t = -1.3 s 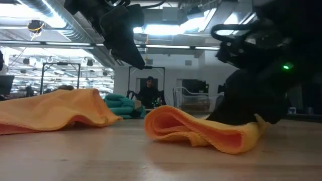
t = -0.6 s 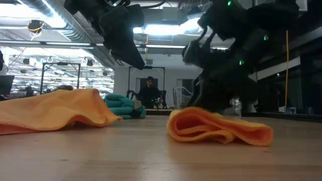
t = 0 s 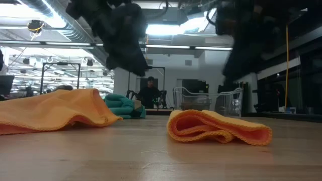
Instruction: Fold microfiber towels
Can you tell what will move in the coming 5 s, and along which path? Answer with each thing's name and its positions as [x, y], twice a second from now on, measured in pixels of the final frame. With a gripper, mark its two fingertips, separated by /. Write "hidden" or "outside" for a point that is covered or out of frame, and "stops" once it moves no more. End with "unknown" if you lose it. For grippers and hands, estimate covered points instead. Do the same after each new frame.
orange microfiber towel: [217, 128] [217, 128] [217, 128] [217, 128] [220, 127] [224, 126] [219, 123] [211, 112] [204, 96] [200, 80] [199, 63]
robot's left gripper: [145, 77]/[148, 72] [154, 107]/[158, 102] [169, 111]/[174, 105] [167, 119]/[172, 113] [176, 125]/[182, 119] [173, 129]/[175, 128] [182, 122]/[182, 122] [185, 88]/[185, 88] [176, 63]/[176, 63] [177, 38]/[177, 38] [175, 10]/[175, 10]
robot's right gripper: [225, 80]/[227, 89] [232, 105]/[241, 111] [218, 112]/[232, 118] [211, 123]/[226, 130] [201, 126]/[216, 133] [207, 130]/[209, 131] [201, 126]/[202, 127] [194, 98]/[195, 98] [196, 66]/[196, 67] [194, 47]/[195, 47] [194, 23]/[194, 24]

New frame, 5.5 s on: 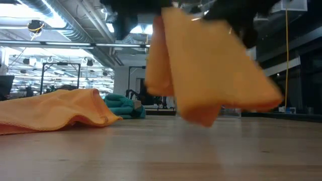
orange microfiber towel: [206, 69] [195, 99] [190, 100] [193, 109] [196, 119] [216, 127] stops
robot's left gripper: [171, 14]/[171, 14] [160, 78]/[164, 75] [147, 55]/[151, 50] [139, 81]/[143, 80] [154, 86]/[156, 83] [157, 80]/[159, 77] [155, 79]/[157, 74] [157, 75]/[159, 70] [157, 75]/[159, 71] [164, 87]/[167, 85] [163, 90]/[166, 88]
robot's right gripper: [195, 35]/[196, 36] [179, 71]/[184, 75] [178, 64]/[184, 70] [184, 68]/[189, 73] [212, 91]/[210, 94] [227, 95]/[216, 111] [184, 105]/[186, 105] [186, 112]/[189, 112] [195, 96]/[195, 98] [197, 100]/[197, 101] [197, 100]/[198, 102]

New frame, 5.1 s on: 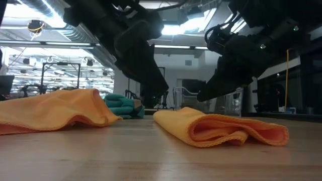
robot's left gripper: [164, 90]/[167, 88] [159, 108]/[166, 101] [154, 114]/[162, 108] [153, 104]/[155, 100] [163, 79]/[157, 87] [167, 79]/[157, 91] [180, 112]/[169, 126] [170, 120]/[158, 134] [173, 125]/[161, 138] [184, 117]/[169, 137] [184, 118]/[168, 138]
robot's right gripper: [197, 100]/[198, 102] [207, 114]/[212, 118] [208, 119]/[215, 122] [206, 108]/[208, 109] [250, 109]/[232, 103] [254, 122]/[234, 108] [251, 135]/[231, 119] [250, 140]/[230, 123] [250, 140]/[229, 123] [240, 137]/[220, 121] [232, 141]/[212, 124]

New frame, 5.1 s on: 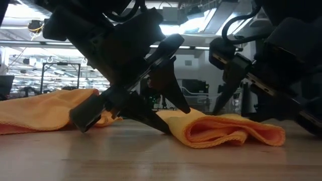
orange microfiber towel: [217, 129] [216, 123] [214, 117] [208, 109] [203, 92] [210, 97] [214, 108] [213, 112] [219, 115] [222, 117] [225, 117]
robot's left gripper: [185, 118]/[170, 137] [181, 126]/[173, 137] [175, 136]/[175, 136] [173, 132]/[173, 132] [166, 106]/[166, 106] [134, 107]/[134, 107] [137, 41]/[137, 41] [190, 108]/[190, 108] [198, 145]/[198, 145] [198, 146]/[198, 146] [202, 143]/[202, 143]
robot's right gripper: [228, 139]/[209, 122] [225, 138]/[212, 127] [218, 132]/[217, 131] [217, 130]/[216, 130] [225, 116]/[225, 117] [244, 127]/[244, 128] [230, 122]/[230, 122] [220, 116]/[220, 116] [218, 115]/[222, 124] [211, 73]/[216, 96] [221, 71]/[221, 80]

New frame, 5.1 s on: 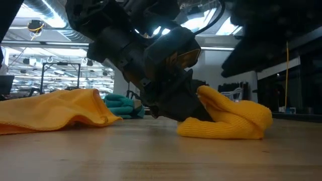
orange microfiber towel: [226, 117] [232, 117] [232, 117] [232, 117] [232, 118] [232, 119] [236, 110] [237, 103] [242, 98] [246, 93] [244, 92]
robot's left gripper: [206, 139]/[206, 139] [216, 129]/[219, 127] [216, 125]/[221, 123] [219, 121]/[224, 119] [219, 120]/[224, 117] [219, 119]/[224, 117] [221, 116]/[226, 113] [214, 66]/[216, 59] [185, 72]/[184, 71] [211, 101]/[211, 101] [221, 106]/[221, 106]
robot's right gripper: [225, 71]/[224, 77] [237, 66]/[232, 77] [215, 87]/[219, 88] [210, 103]/[217, 102] [220, 121]/[229, 119] [221, 120]/[223, 120] [223, 83]/[223, 83] [226, 83]/[226, 83] [232, 75]/[233, 75] [236, 62]/[236, 62] [234, 62]/[234, 62]

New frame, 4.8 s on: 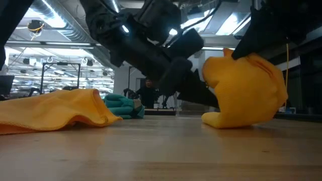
orange microfiber towel: [246, 91] [243, 95] [242, 104] [241, 109] [241, 112] [241, 113] [241, 114] [241, 115] stops
robot's left gripper: [221, 105]/[221, 105] [221, 123]/[221, 123] [223, 124]/[223, 124] [224, 124]/[224, 124] [224, 124]/[224, 124] [224, 124]/[224, 124] [223, 124]/[224, 124] [211, 100]/[213, 99] [210, 76]/[211, 74] [219, 80]/[220, 78] [218, 119]/[219, 118]
robot's right gripper: [235, 59]/[235, 59] [229, 64]/[229, 64] [232, 80]/[232, 80] [230, 95]/[231, 95] [224, 98]/[229, 97] [227, 81]/[238, 78] [234, 114]/[246, 112] [238, 126]/[251, 126] [241, 80]/[251, 77] [248, 92]/[256, 94] [237, 127]/[241, 125]

